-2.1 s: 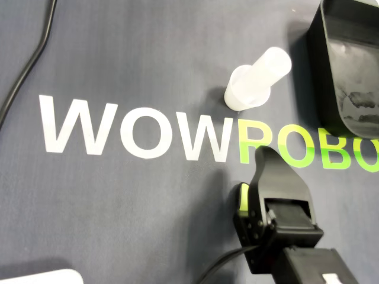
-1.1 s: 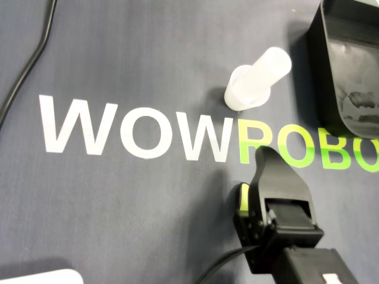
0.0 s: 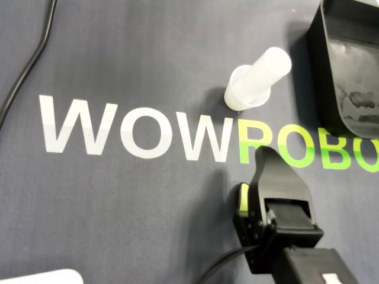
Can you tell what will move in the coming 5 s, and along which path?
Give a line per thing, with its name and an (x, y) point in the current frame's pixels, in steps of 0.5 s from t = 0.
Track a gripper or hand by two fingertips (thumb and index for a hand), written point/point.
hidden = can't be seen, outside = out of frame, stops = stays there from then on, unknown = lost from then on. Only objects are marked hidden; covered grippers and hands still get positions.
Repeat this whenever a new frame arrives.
gripper: (247, 164)/(241, 185) (247, 164)/(241, 185) (248, 164)/(241, 185) (247, 164)/(241, 185) (247, 164)/(241, 185) (247, 164)/(241, 184) (271, 113)/(267, 136) (280, 80)/(302, 93) (276, 79)/(304, 86) (271, 73)/(298, 79) (254, 66)/(281, 71)

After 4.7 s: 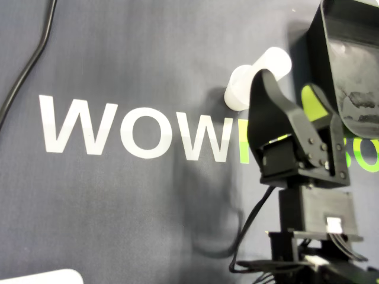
white plastic tube: (261, 76) (261, 76) (262, 75) (268, 73) (279, 72) (289, 70) (285, 85) (273, 98) (270, 101) (277, 95) (329, 38)
small translucent cup: (247, 88) (247, 88) (247, 88) hidden hidden hidden (258, 109) (253, 110) stops
gripper: (260, 77)/(287, 83) (247, 62)/(273, 66) (231, 50)/(256, 53) (233, 50)/(252, 52) (249, 50)/(255, 51) (266, 33)/(272, 34) (257, 75)/(262, 75) (249, 76)/(257, 77) (253, 77)/(258, 77) (258, 68)/(263, 69) outside

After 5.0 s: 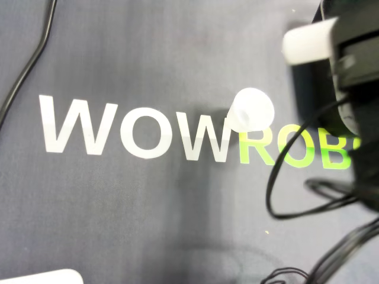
white plastic tube: (329, 38) hidden hidden hidden hidden (353, 43) (308, 62) (282, 73) (278, 77) (262, 65) (220, 53)
small translucent cup: (250, 110) (250, 110) (250, 110) (250, 110) (250, 110) (250, 110) (250, 110) (250, 110) (250, 110) (250, 101) (228, 81)
gripper: outside outside outside outside outside outside (275, 30)/(280, 31) (256, 55)/(262, 54) (253, 59)/(258, 59) (250, 59)/(269, 60) (253, 62)/(274, 63)

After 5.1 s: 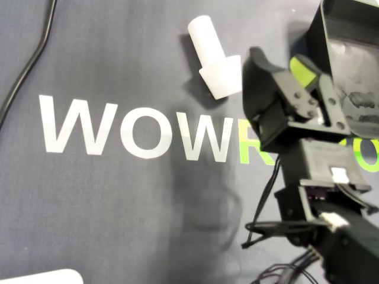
white plastic tube: (210, 51) (212, 51) (213, 51) (213, 51) (213, 51) (213, 51) (211, 51) (206, 51) (201, 51) (185, 39) (167, 39)
small translucent cup: (223, 76) (224, 76) (224, 76) (224, 76) (224, 76) (224, 76) (223, 76) (220, 76) (216, 76) (226, 82) (228, 83)
human hand: outside outside outside outside outside outside outside outside (185, 72)/(209, 37) (210, 98)/(214, 38) (177, 45)/(210, 11)
gripper: (252, 56)/(274, 57) (289, 62)/(286, 85) (255, 116)/(251, 138) (244, 142)/(241, 162) (242, 168)/(241, 191) (242, 172)/(240, 193) stops

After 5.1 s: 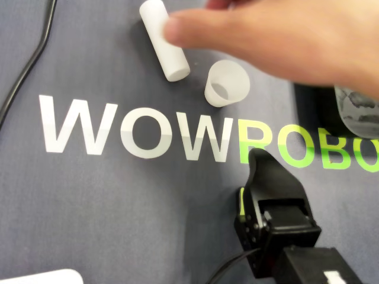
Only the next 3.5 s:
white plastic tube: (164, 40) (221, 39) (251, 51) (246, 76) (249, 77) stops
small translucent cup: (227, 83) (227, 83) (229, 84) (234, 87) (237, 89) stops
human hand: (168, 30)/(208, 5) (215, 52)/(224, 3) (240, 81)/(227, 22) (237, 117)/(216, 55) (252, 122)/(220, 36) outside outside outside

